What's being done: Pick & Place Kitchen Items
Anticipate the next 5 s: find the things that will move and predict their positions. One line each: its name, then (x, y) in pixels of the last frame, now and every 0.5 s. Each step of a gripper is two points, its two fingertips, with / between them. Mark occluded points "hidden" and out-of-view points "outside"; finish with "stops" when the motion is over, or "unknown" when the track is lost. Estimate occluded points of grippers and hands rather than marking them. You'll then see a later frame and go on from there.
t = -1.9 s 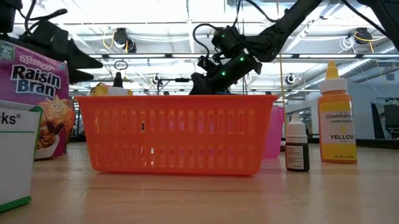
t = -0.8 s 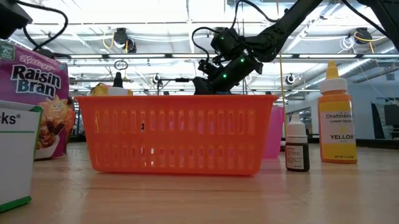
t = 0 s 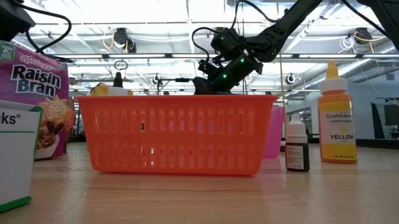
orange snack bag: (62, 121) (70, 109) (86, 76) (116, 64) (140, 74) (163, 84) (177, 98) (173, 101) (175, 100) (176, 110) hidden
robot's left gripper: (63, 116)/(64, 115) (78, 94)/(78, 94) (92, 66)/(92, 66) (123, 62)/(123, 62) (146, 70)/(146, 70) (170, 79)/(170, 79) (180, 95)/(180, 95) (176, 96)/(176, 96) (178, 94)/(178, 94) (181, 104)/(181, 104) (186, 114)/(186, 114)
robot's right gripper: (190, 105)/(199, 106) (190, 105)/(199, 106) (190, 105)/(199, 105) (186, 95)/(194, 95) (191, 89)/(199, 90) (196, 91)/(201, 92) (195, 89)/(200, 91) (196, 90)/(200, 91) (194, 88)/(198, 89) (193, 87)/(198, 89) (192, 86)/(196, 87)

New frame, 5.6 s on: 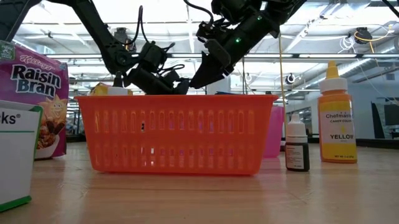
robot's left gripper: (186, 110)/(192, 108) (181, 91)/(188, 88) (176, 81)/(183, 77) (182, 78)/(187, 73) (185, 74)/(190, 69) (187, 71)/(192, 65) (188, 69)/(193, 63) (189, 66)/(193, 59) (189, 66)/(194, 58) (189, 65)/(194, 58) (201, 46)/(206, 35)
robot's right gripper: (192, 86)/(196, 87) (192, 86)/(196, 87) (226, 78)/(226, 77) (270, 84)/(268, 87) (292, 109)/(288, 109) (293, 130)/(291, 129) (286, 151)/(285, 147) (283, 153)/(282, 150) (283, 152)/(282, 151) (287, 134)/(288, 133) (271, 86)/(272, 87)

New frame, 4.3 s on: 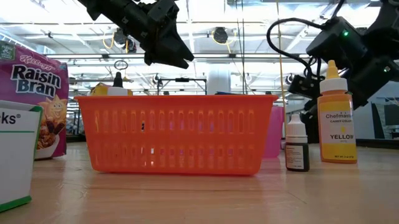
small dark bottle with white cap: hidden (280, 103) (269, 67) (259, 37) (253, 34) (244, 31) (236, 27) (231, 30) (217, 32) (190, 30) (162, 28)
robot's left gripper: (189, 66)/(194, 58) (195, 57)/(200, 48) (205, 33)/(210, 22) (229, 21)/(233, 8) (234, 32)/(239, 20) (236, 29)/(240, 16) (239, 20)/(240, 17) (238, 29)/(239, 26) (217, 24)/(218, 21) outside (165, 9)/(165, 3)
robot's right gripper: (288, 148)/(288, 147) (280, 109)/(280, 109) (262, 60)/(263, 61) (258, 40)/(259, 41) (258, 35)/(258, 37) (239, 31)/(240, 33) (236, 32)/(237, 34) (236, 40)/(237, 42) (240, 52)/(242, 53) (246, 57)/(248, 58) (246, 56)/(248, 57)

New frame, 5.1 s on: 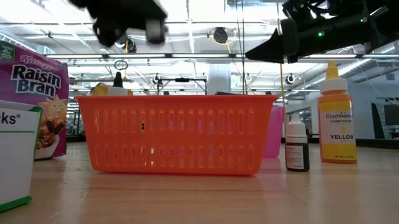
small dark bottle with white cap: (155, 28) (166, 83) (167, 129) (170, 137) stops
robot's left gripper: (168, 30)/(168, 24) (180, 94)/(181, 91) (179, 113)/(182, 109) (182, 114)/(185, 110) (198, 91)/(202, 83) (206, 59)/(209, 49) (204, 54)/(207, 44) (204, 55)/(207, 46) (204, 57)/(207, 47) stops
robot's right gripper: (246, 55)/(248, 57) (246, 55)/(248, 56) (246, 54)/(248, 56) (246, 55)/(248, 56) (246, 55)/(248, 56) (249, 39)/(248, 42) (320, 16)/(303, 28) (349, 34)/(311, 54) (348, 68)/(313, 80) (348, 87)/(313, 96) (341, 97)/(314, 103)

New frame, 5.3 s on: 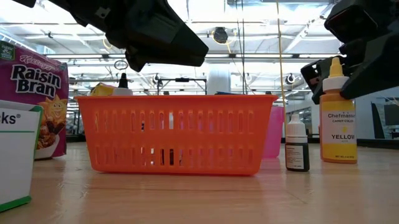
yellow candy color bottle: (338, 116) (327, 95) (300, 48) (267, 51) (239, 59) (231, 88) (232, 90) (232, 90) (230, 95) (218, 114) (218, 114)
robot's right gripper: (337, 98)/(317, 102) (325, 73)/(308, 80) (299, 25)/(285, 36) (266, 23)/(253, 34) (235, 39)/(225, 48) (228, 71)/(217, 78) (229, 73)/(217, 82) (229, 74)/(217, 82) (230, 75)/(217, 83) (233, 74)/(214, 84) (265, 61)/(240, 72)

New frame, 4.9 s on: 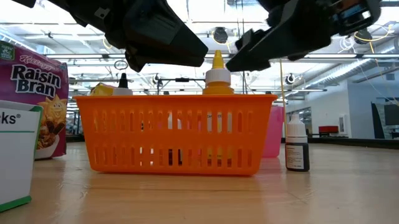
small dark bottle with white cap: (297, 144) (297, 144) (297, 144) (297, 144) (297, 144) (300, 142) (305, 139) (281, 79) (255, 42) (244, 35) (240, 34)
pink plastic bin: (222, 133) (222, 133) (222, 133) (222, 133) (217, 133) (213, 133) stops
robot's left gripper: (203, 59)/(206, 50) (203, 59)/(206, 50) (203, 59)/(206, 50) (203, 59)/(206, 50) (203, 59)/(206, 50) (203, 59)/(206, 50) (203, 59)/(206, 50) (203, 54)/(206, 45) (209, 40)/(214, 33) (224, 35)/(229, 27) (226, 39)/(233, 27)
robot's right gripper: (252, 59)/(231, 70) (300, 75)/(267, 85) (328, 87)/(291, 100) (321, 114)/(287, 122) (306, 127)/(279, 133) (300, 136)/(282, 139) (300, 137)/(293, 138) (279, 72)/(275, 75) (253, 28)/(250, 31) (242, 26)/(240, 29) (240, 28)/(238, 31)

